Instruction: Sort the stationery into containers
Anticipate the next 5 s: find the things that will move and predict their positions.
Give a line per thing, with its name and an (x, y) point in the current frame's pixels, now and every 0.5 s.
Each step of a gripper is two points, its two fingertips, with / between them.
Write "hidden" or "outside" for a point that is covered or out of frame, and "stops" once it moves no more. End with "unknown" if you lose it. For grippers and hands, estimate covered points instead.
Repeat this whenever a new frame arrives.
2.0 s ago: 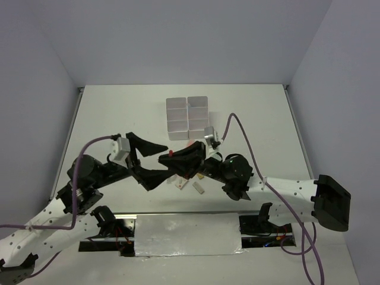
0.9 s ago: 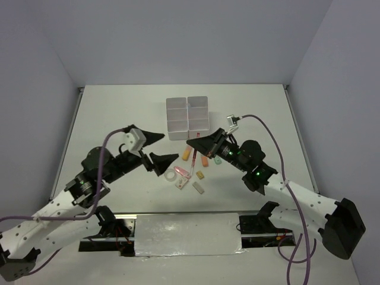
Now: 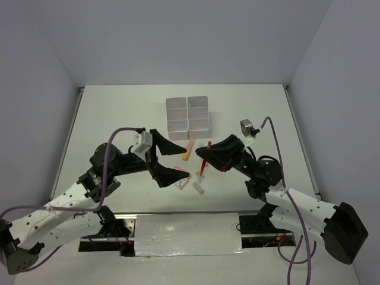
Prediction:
red pen: (204, 162) (208, 177) (212, 180) (220, 151) (215, 144) (208, 147) (202, 152) (196, 155) (194, 155) (192, 155) (184, 144)
robot's left gripper: (186, 150)/(189, 174) (173, 152)/(175, 180) (173, 154)/(176, 181) (173, 155)/(176, 180) (178, 151)/(182, 175) (189, 144)/(193, 163) (195, 144)/(199, 159) (197, 152)/(198, 156) (197, 152)/(198, 155) (195, 155)/(196, 157) (185, 143)/(188, 145)
robot's right gripper: (198, 151)/(197, 149) (199, 171)/(198, 169) (203, 177)/(201, 175) (217, 127)/(217, 127) (217, 125)/(217, 126) (197, 136)/(197, 135) (193, 142)/(193, 141) (187, 142)/(187, 141) (187, 143)/(187, 141) (190, 147)/(192, 137) (191, 157)/(202, 139)

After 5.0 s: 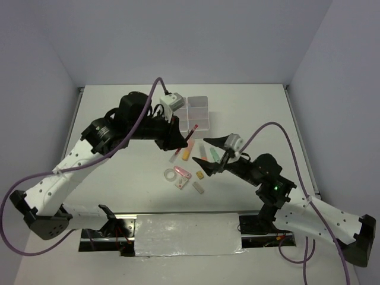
red pen: (183, 144) (164, 167) (165, 181) (169, 184) (173, 183) (174, 183) (176, 177) (180, 155) (196, 124) (188, 127) (179, 131)
robot's left gripper: (185, 143)/(188, 145) (165, 166)/(166, 169) (168, 183)/(169, 187) (171, 185)/(172, 189) (175, 182)/(176, 186) (177, 183)/(177, 186) (177, 171)/(178, 184) (171, 138)/(183, 161) (166, 136)/(180, 143) (182, 128)/(192, 136) (185, 127)/(191, 133)
robot's right gripper: (191, 157)/(202, 139) (191, 183)/(193, 163) (186, 192)/(184, 174) (185, 190)/(184, 175) (187, 185)/(189, 171) (182, 182)/(183, 175) (183, 181)/(183, 179) (185, 163)/(185, 161) (206, 133)/(208, 132) (197, 137)/(199, 135) (192, 142)/(193, 140)

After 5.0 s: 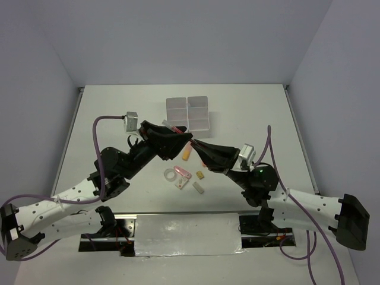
red pen: (179, 131) (183, 134) (186, 140) (187, 146) (187, 153) (189, 138) (193, 106) (193, 86) (193, 90) (190, 96) (191, 102)
robot's left gripper: (185, 127)/(191, 133) (189, 130)/(190, 131) (194, 138)/(195, 140) (197, 162)/(198, 164) (196, 160)/(196, 164) (184, 139)/(194, 163) (127, 145)/(147, 161) (137, 153)/(154, 171) (138, 153)/(155, 171) stops
robot's right gripper: (192, 142)/(193, 140) (182, 153)/(190, 137) (188, 171)/(194, 145) (183, 170)/(183, 158) (183, 168)/(183, 167) (180, 149)/(180, 147) (193, 110)/(194, 109) (190, 87)/(192, 86) (192, 95)/(193, 94) (190, 95)/(193, 93) (189, 96)/(197, 91)

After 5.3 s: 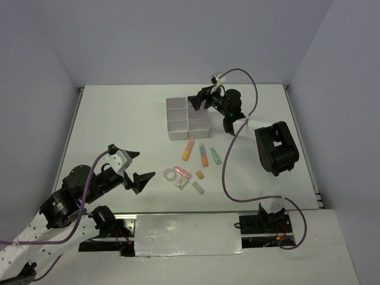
robot's left gripper: (140, 153)/(156, 171) (117, 144)/(140, 148) (102, 146)/(124, 140) (102, 146)/(125, 141) (106, 145)/(129, 143) (107, 145)/(129, 143) (107, 145)/(130, 144) (108, 145)/(131, 144) (109, 144)/(131, 144) (111, 144)/(133, 144) (113, 144)/(135, 145)
robot's right gripper: (189, 96)/(203, 88) (210, 98)/(228, 96) (221, 141)/(232, 140) (214, 160)/(224, 158) (214, 158)/(219, 157) (216, 154)/(221, 153) (203, 123)/(208, 120) (195, 107)/(199, 102) (196, 109)/(199, 103) (199, 112)/(202, 107) (197, 115)/(203, 104)

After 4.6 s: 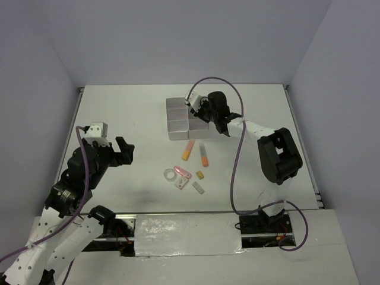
robot's left gripper: (111, 144)/(134, 144) (113, 144)/(135, 145) (106, 146)/(129, 144) (101, 148)/(124, 144) (102, 148)/(125, 144) (102, 148)/(125, 144) (102, 148)/(125, 144) (102, 148)/(125, 144) (103, 147)/(126, 144) stops
robot's right gripper: (199, 112)/(202, 107) (197, 115)/(204, 104) (206, 89)/(228, 83) (192, 136)/(209, 132) (178, 172)/(186, 163) (179, 174)/(185, 168) (181, 171)/(184, 167) (176, 130)/(180, 125) (193, 111)/(196, 106) (193, 111)/(195, 106) (194, 112)/(198, 105)

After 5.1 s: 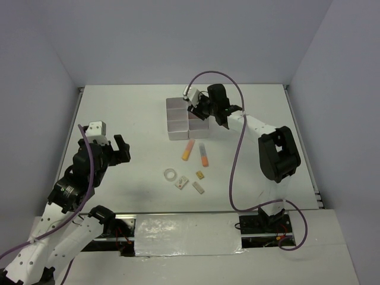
robot's right gripper: (194, 112)/(198, 103) (195, 101)/(211, 87) (212, 111)/(235, 108) (198, 158)/(211, 151) (198, 179)/(205, 174) (196, 177)/(203, 172) (195, 170)/(198, 168) (190, 124)/(193, 122) (197, 119)/(201, 116) (195, 125)/(203, 118) (189, 142)/(199, 133)

